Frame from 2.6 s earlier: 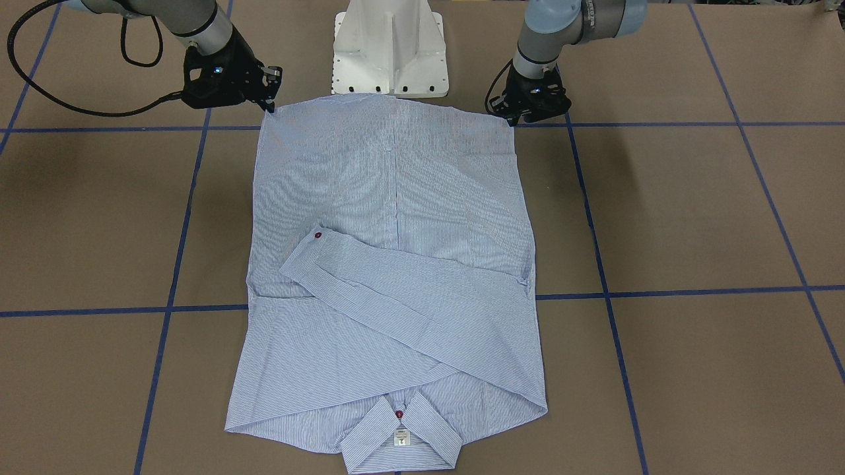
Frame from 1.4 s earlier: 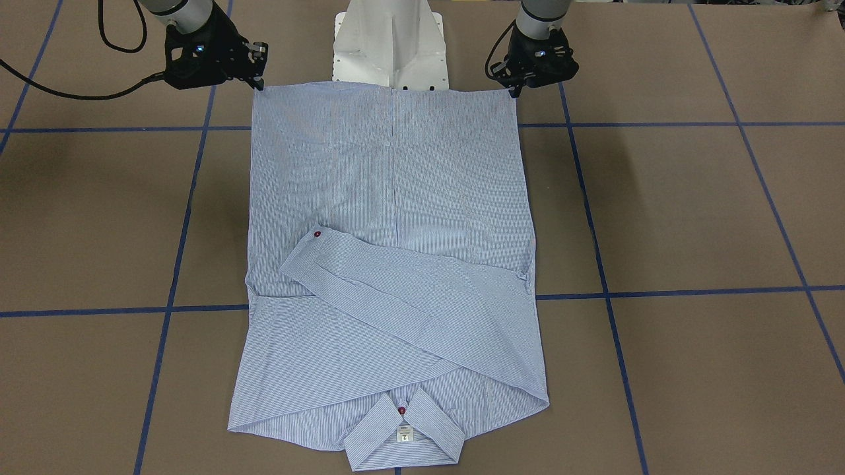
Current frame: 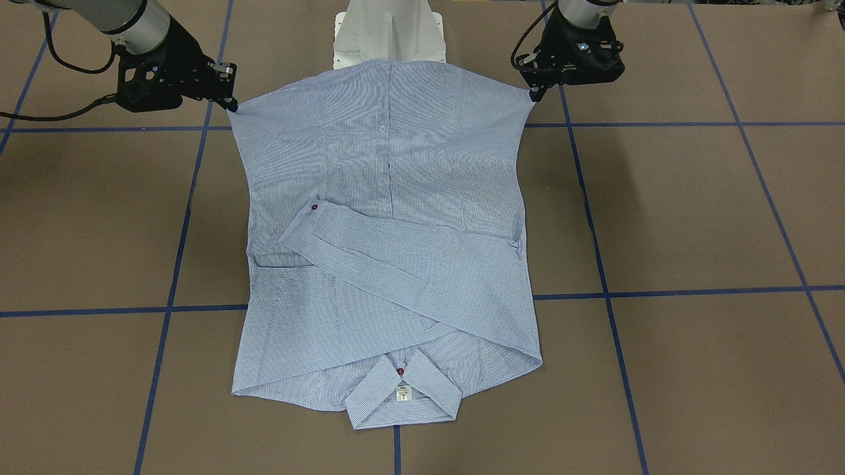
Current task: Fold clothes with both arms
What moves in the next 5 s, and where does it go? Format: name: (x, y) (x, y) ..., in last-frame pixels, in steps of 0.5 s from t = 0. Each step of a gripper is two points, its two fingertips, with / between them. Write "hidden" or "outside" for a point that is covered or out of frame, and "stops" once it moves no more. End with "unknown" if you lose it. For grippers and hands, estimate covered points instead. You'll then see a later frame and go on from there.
light blue striped shirt: (387, 241) (388, 264) (388, 283) (389, 293) (390, 303) (391, 312) stops
robot's left gripper: (532, 99)/(532, 99) (537, 134)/(537, 134) (533, 161)/(533, 161) (557, 206)/(557, 207) (557, 269)/(556, 269) (561, 321)/(561, 321) (567, 343)/(567, 343) (573, 352)/(572, 352) (570, 354)/(569, 354) (587, 349)/(560, 357) (600, 330)/(555, 343)
robot's right gripper: (235, 108)/(234, 108) (217, 152)/(216, 152) (232, 194)/(231, 194) (224, 239)/(223, 239) (233, 292)/(232, 292) (236, 329)/(235, 329) (228, 346)/(227, 346) (228, 351)/(227, 351) (229, 351)/(228, 351) (242, 354)/(205, 345) (256, 309)/(207, 302)

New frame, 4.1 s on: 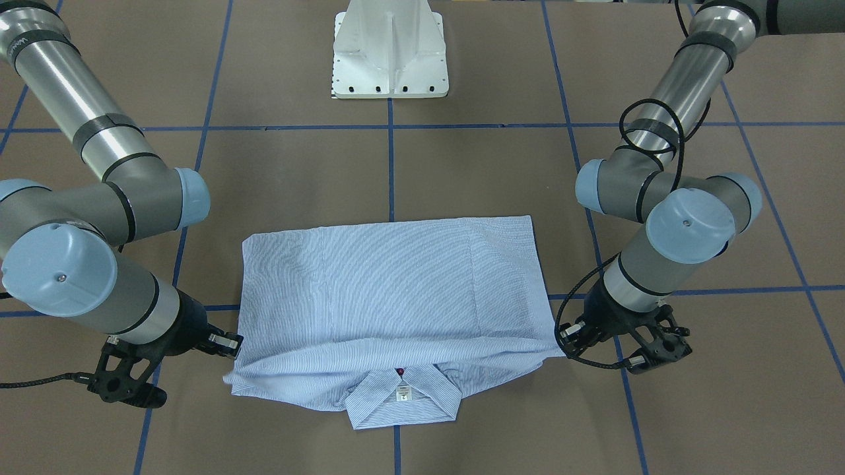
light blue striped shirt: (392, 315) (392, 317) (392, 318) (392, 319) (392, 319) (392, 319) (392, 319) (356, 292) (335, 257) (316, 221) (297, 185)
robot's left gripper: (571, 353)/(568, 354) (594, 347)/(559, 357) (599, 323)/(554, 336) (590, 302)/(544, 317) (589, 295)/(542, 310) (591, 293)/(545, 308) (593, 289)/(548, 303) (593, 286)/(548, 301) (591, 279)/(545, 293) (581, 271)/(535, 285) (559, 250)/(513, 261)
robot's right gripper: (231, 352)/(225, 350) (244, 350)/(200, 340) (262, 289)/(215, 284) (263, 252)/(219, 248) (269, 242)/(227, 239) (270, 239)/(236, 237) (250, 237)/(247, 237) (227, 197)/(226, 197) (213, 128)/(213, 128) (228, 59)/(227, 59) (248, 35)/(237, 35)

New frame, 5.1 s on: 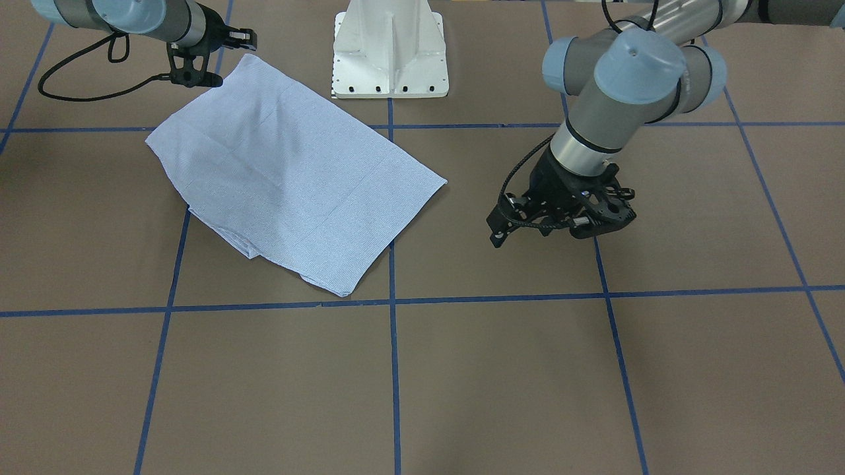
light blue striped shirt: (292, 175) (292, 175) (292, 175) (292, 175) (292, 175) (292, 175) (296, 178) (303, 182) (318, 196) (346, 234) (352, 256)
robot's left gripper: (543, 237)/(498, 247) (466, 172)/(427, 181) (450, 177)/(414, 189) (448, 177)/(415, 189) (445, 174)/(414, 185) (448, 179)/(421, 190) (441, 183)/(427, 188) (433, 185)/(433, 185) (453, 222)/(452, 222) (472, 291)/(471, 291) (455, 349)/(454, 350)
robot's right gripper: (253, 46)/(236, 44) (267, 105)/(227, 103) (268, 129)/(227, 130) (270, 134)/(229, 136) (270, 135)/(229, 137) (271, 134)/(230, 136) (269, 135)/(228, 136) (267, 136)/(226, 137) (263, 138)/(223, 139) (257, 145)/(216, 146) (256, 147)/(215, 148)

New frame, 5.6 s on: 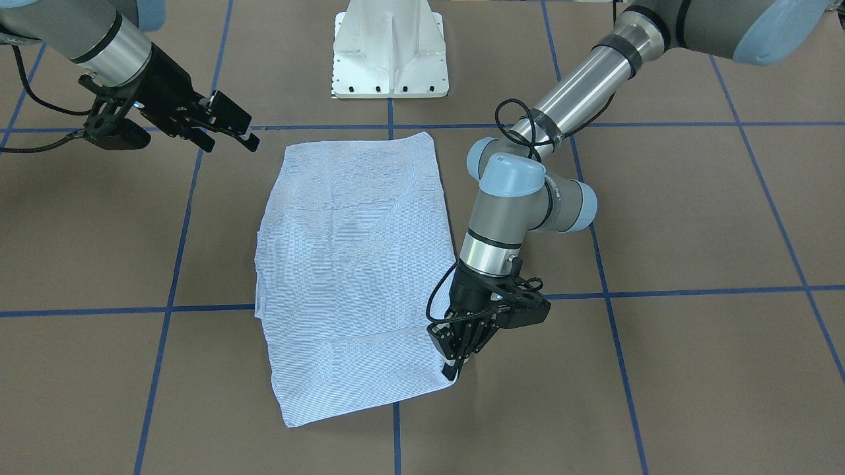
robot's left gripper: (449, 378)/(448, 378) (462, 368)/(439, 372) (492, 297)/(452, 302) (484, 205)/(450, 210) (449, 142)/(419, 150) (441, 137)/(415, 146) (429, 139)/(414, 144) (427, 142)/(416, 146) (423, 148)/(422, 148) stops
robot's right gripper: (255, 148)/(214, 149) (256, 148)/(215, 149) (266, 156)/(224, 157) (261, 170)/(219, 170) (260, 173)/(218, 172) (261, 172)/(219, 172) (261, 172)/(219, 172) (260, 173)/(218, 173) (267, 172)/(224, 172) (289, 168)/(246, 167) (309, 158)/(268, 154)

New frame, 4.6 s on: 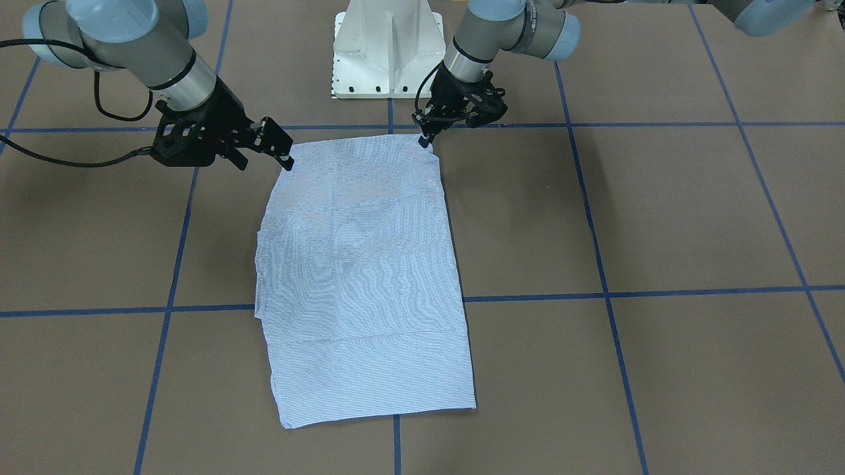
robot's right gripper: (292, 167)/(249, 166) (311, 156)/(270, 152) (318, 146)/(279, 140) (319, 145)/(281, 139) (317, 148)/(279, 141) (314, 149)/(282, 144) (307, 153)/(286, 149) (304, 156)/(285, 152) (301, 156)/(289, 153) (302, 156)/(301, 156) (305, 144)/(304, 144)

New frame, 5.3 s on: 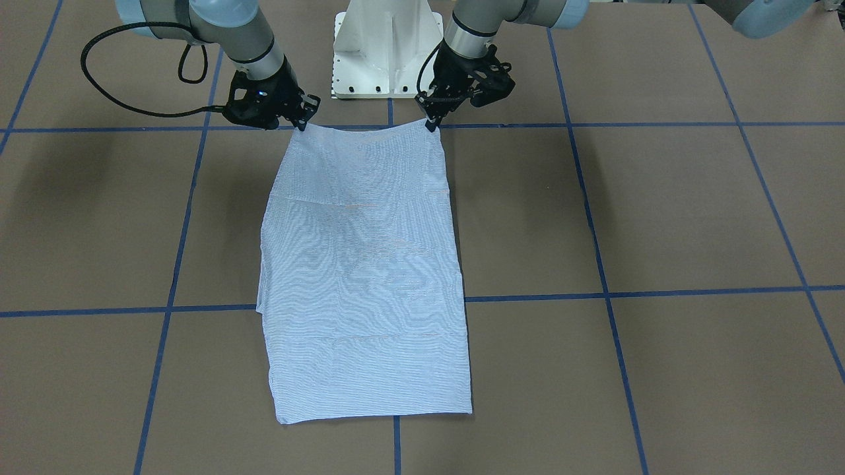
robot's left gripper: (429, 131)/(429, 132) (430, 123)/(429, 124) (426, 120)/(425, 120) stops
robot's right gripper: (303, 130)/(302, 129) (301, 123)/(299, 123) (317, 136)/(295, 129) (331, 147)/(299, 128) (337, 149)/(309, 127) (335, 152)/(307, 130) (334, 153)/(307, 132) (330, 149)/(317, 139) (330, 147)/(321, 139) (334, 151)/(315, 136) (337, 151)/(316, 134)

